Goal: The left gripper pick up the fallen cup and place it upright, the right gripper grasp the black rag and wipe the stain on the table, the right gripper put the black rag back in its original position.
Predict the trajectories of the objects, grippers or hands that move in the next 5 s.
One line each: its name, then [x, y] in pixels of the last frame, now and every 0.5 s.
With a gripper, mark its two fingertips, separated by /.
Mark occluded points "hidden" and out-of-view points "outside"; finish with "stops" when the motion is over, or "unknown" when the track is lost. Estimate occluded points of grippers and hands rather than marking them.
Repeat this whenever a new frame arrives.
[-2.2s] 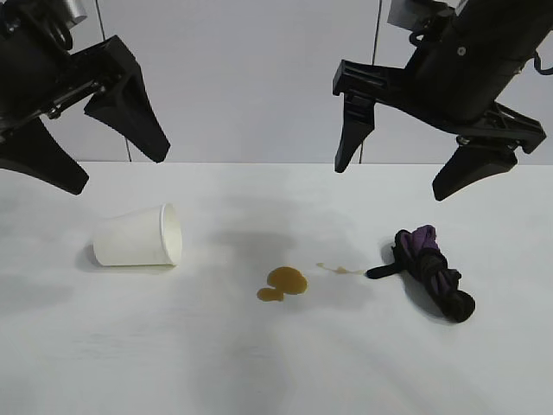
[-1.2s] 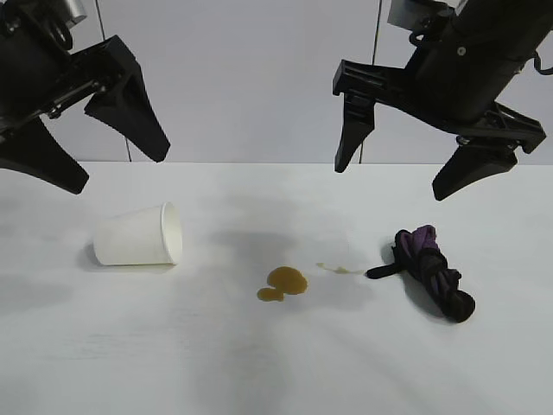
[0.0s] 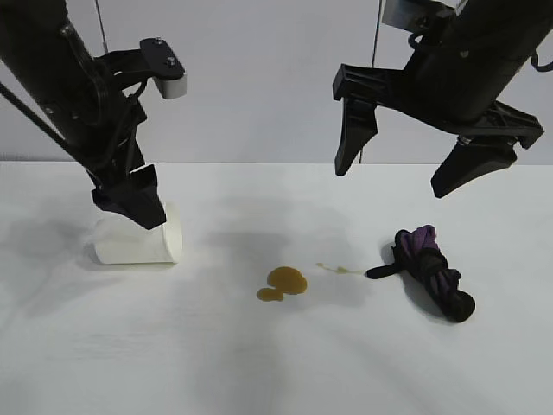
white paper cup: [140, 235] [140, 236] [140, 237] [140, 223] [123, 133] [123, 170] [160, 249] [157, 261] [154, 262] stops
robot's left gripper: [151, 191]/[163, 227] [159, 224]/[169, 261] [163, 248]/[170, 279] [175, 229]/[180, 250] [153, 118]/[156, 126] [149, 158]/[153, 171] [191, 239]/[193, 257] [193, 233]/[198, 261] [123, 166]/[155, 150] [63, 164]/[112, 131] [61, 168]/[111, 135]
robot's right gripper: [360, 179]/[420, 193] [360, 179]/[420, 193] [360, 179]/[420, 192] [360, 179]/[420, 192] [359, 178]/[419, 191] [359, 177]/[418, 190] [358, 174]/[417, 188] [357, 174]/[416, 187] [358, 174]/[416, 187] [361, 179]/[421, 191] [408, 226]/[461, 232]

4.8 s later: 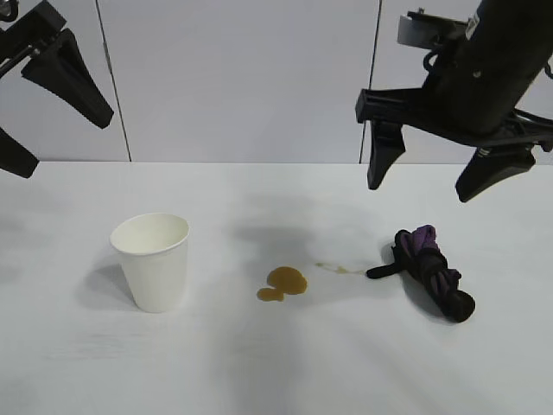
black and purple rag: [429, 271] [427, 270] [424, 269] [379, 240] [316, 274] [278, 294] [344, 263] [363, 263] [363, 264] [361, 266] [308, 284]
robot's right gripper: [391, 192]/[446, 200] [400, 265]/[450, 268] [422, 292]/[435, 293] [370, 243]/[377, 244] [288, 266]/[296, 266] [272, 301]/[280, 301] [341, 275]/[347, 275] [353, 262]/[379, 265] [352, 255]/[380, 259] [360, 272]/[372, 273] [320, 284]/[326, 285]

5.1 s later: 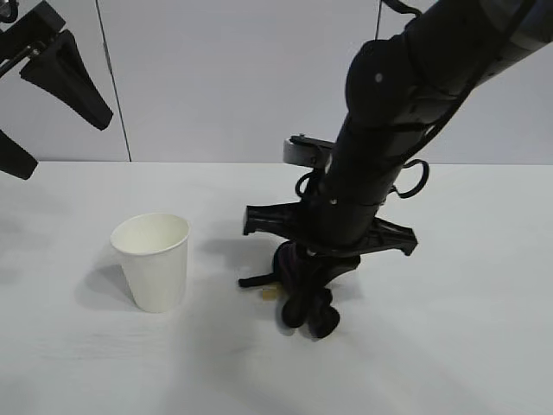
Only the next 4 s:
black and purple rag: [299, 287] [279, 287] [316, 268] [266, 298] [293, 286] [339, 264] [356, 274] stops
robot's right gripper: [303, 289]/[309, 289] [280, 289]/[286, 289] [350, 271]/[355, 271] [269, 304]/[275, 304] [281, 297]/[287, 298] [352, 277]/[358, 277] [357, 227]/[409, 231] [408, 171]/[467, 185] [404, 165]/[461, 180]

